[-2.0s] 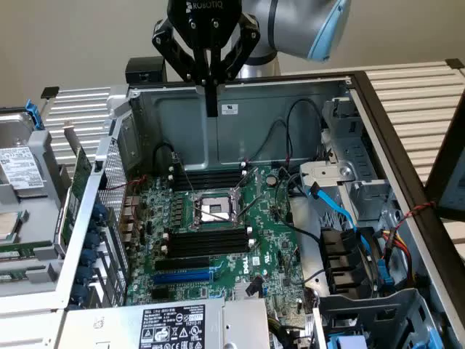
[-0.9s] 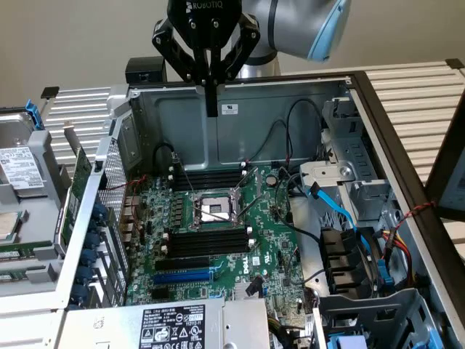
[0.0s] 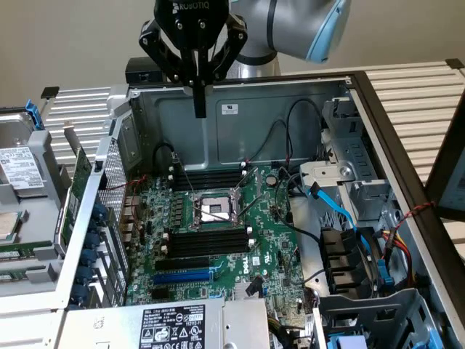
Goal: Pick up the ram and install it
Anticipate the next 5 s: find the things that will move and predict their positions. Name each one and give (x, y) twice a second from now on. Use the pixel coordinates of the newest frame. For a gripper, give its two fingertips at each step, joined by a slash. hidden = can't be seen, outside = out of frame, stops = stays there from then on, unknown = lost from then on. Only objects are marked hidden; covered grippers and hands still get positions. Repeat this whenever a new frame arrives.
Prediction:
black Robotiq gripper: (198, 118)/(203, 117) (182, 119)/(188, 119) (165, 120)/(171, 120) (148, 122)/(153, 121) (130, 123)/(136, 122) (113, 124)/(118, 124) (94, 126)/(100, 125) (77, 127)/(83, 127) (59, 130)/(66, 129) (42, 132)/(48, 131) outside

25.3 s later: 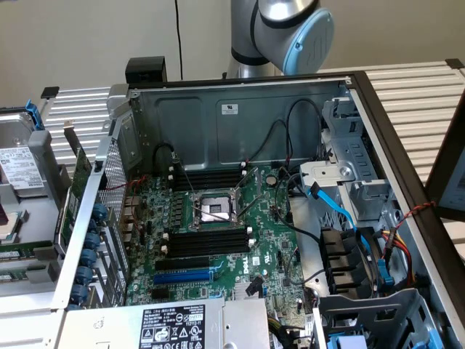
black Robotiq gripper: (4, 224)/(0, 244) (6, 233)/(0, 253) (10, 242)/(2, 262) (16, 248)/(9, 268) (18, 253)/(11, 273) (20, 258)/(13, 277) (19, 261)/(13, 278) (19, 264)/(14, 279) (19, 267)/(14, 280) (18, 267)/(14, 277) (17, 267)/(15, 274)

